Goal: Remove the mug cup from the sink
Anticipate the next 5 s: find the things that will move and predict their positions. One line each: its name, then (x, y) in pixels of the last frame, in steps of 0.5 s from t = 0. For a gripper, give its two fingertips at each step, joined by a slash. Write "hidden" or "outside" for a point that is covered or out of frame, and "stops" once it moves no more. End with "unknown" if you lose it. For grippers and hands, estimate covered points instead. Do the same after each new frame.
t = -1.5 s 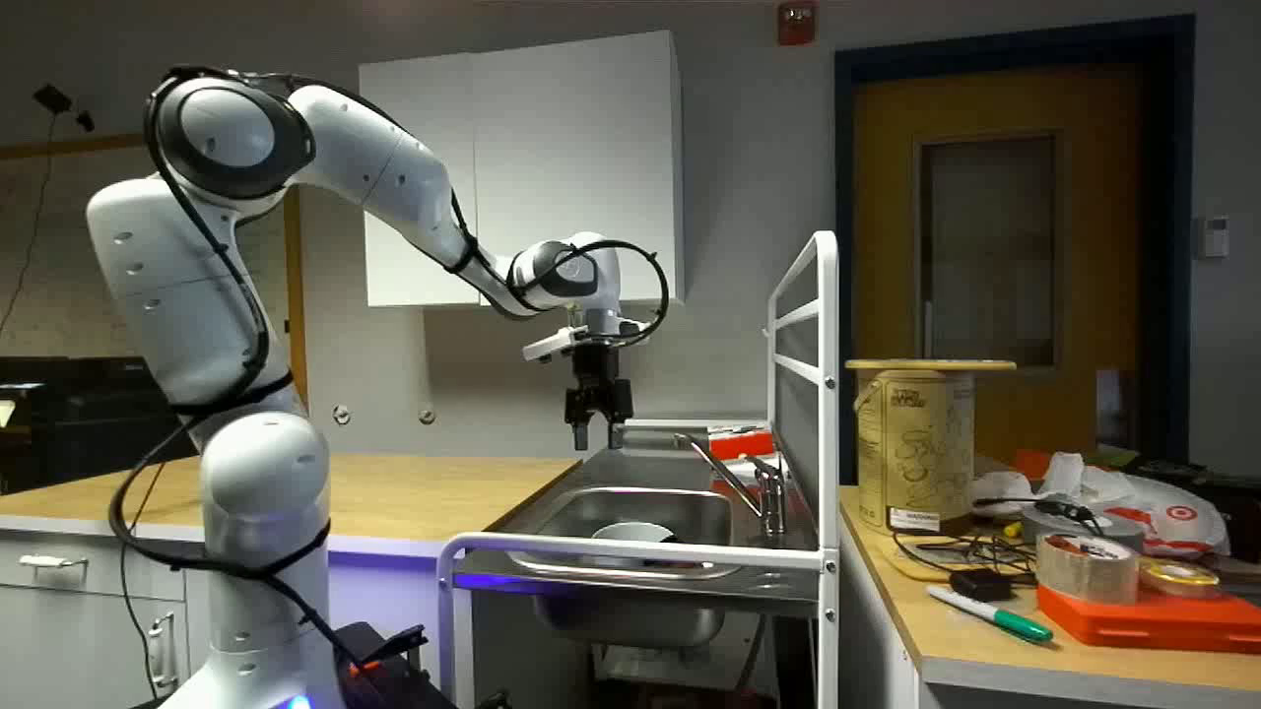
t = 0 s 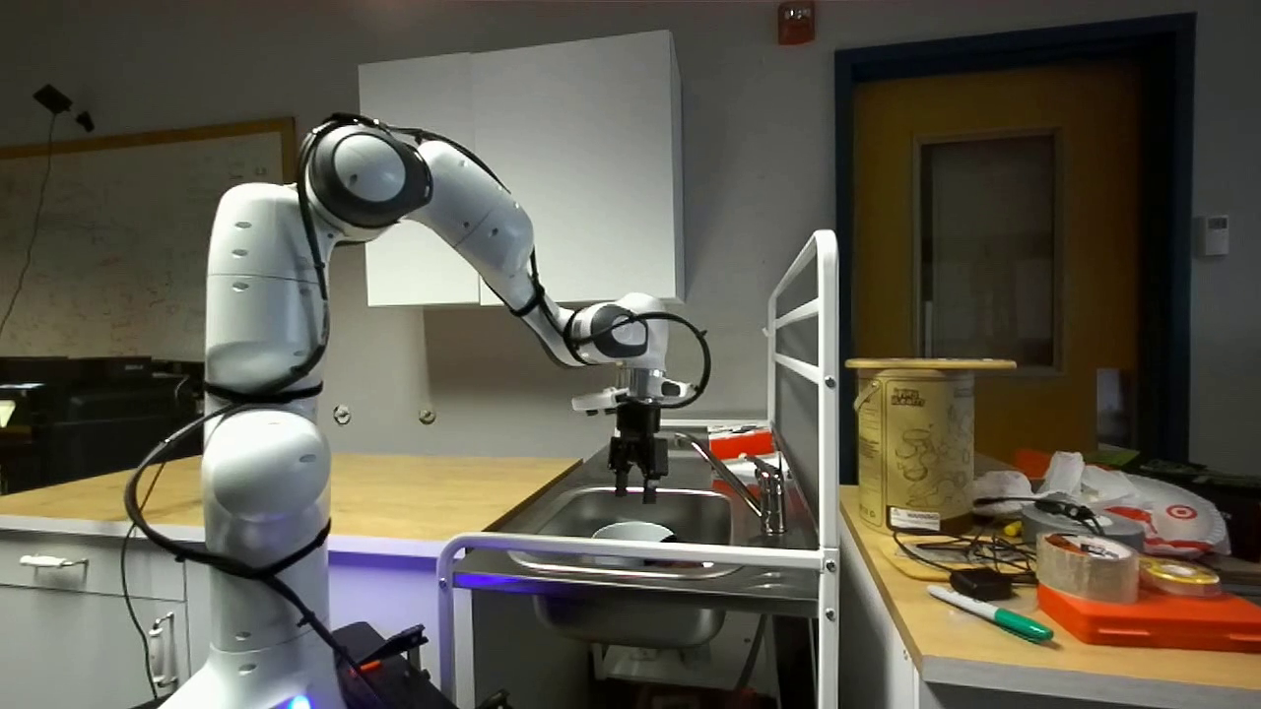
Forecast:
dark brown mug: hidden hidden hidden hidden hidden (670, 570) (639, 554) (609, 539) (585, 524) (570, 501) (550, 488)
gripper: (650, 502)/(622, 497) (670, 548)/(646, 541) (697, 575)/(678, 569) (708, 580)/(701, 578) (702, 576)/(700, 576) (686, 569)/(684, 568) (654, 553)/(652, 552) (623, 536)/(621, 536) (600, 522)/(597, 522) (586, 490)/(584, 490) (568, 478)/(565, 478)

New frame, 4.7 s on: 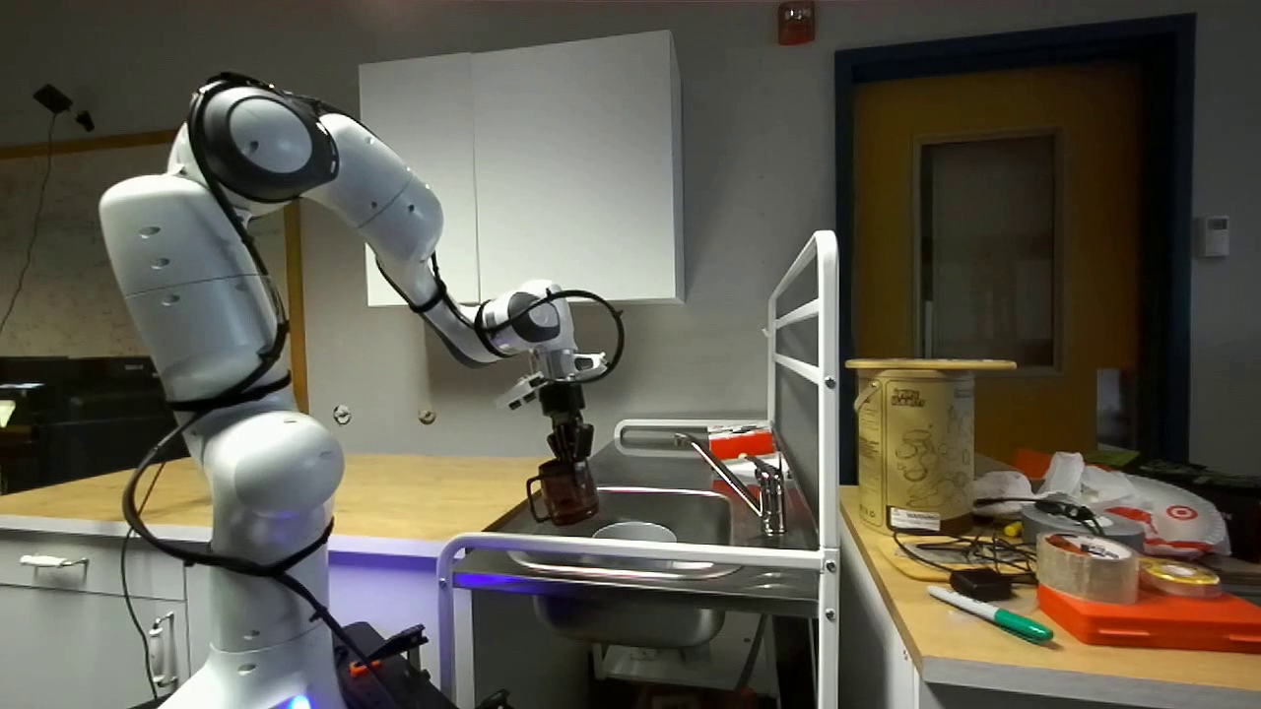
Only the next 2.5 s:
dark brown mug: (565, 492) (539, 489) (516, 494) stops
gripper: (581, 483)/(579, 483) (559, 478)/(556, 478) (540, 484)/(535, 485) (538, 491)/(534, 492) (548, 487)/(522, 491) (553, 479)/(512, 485)

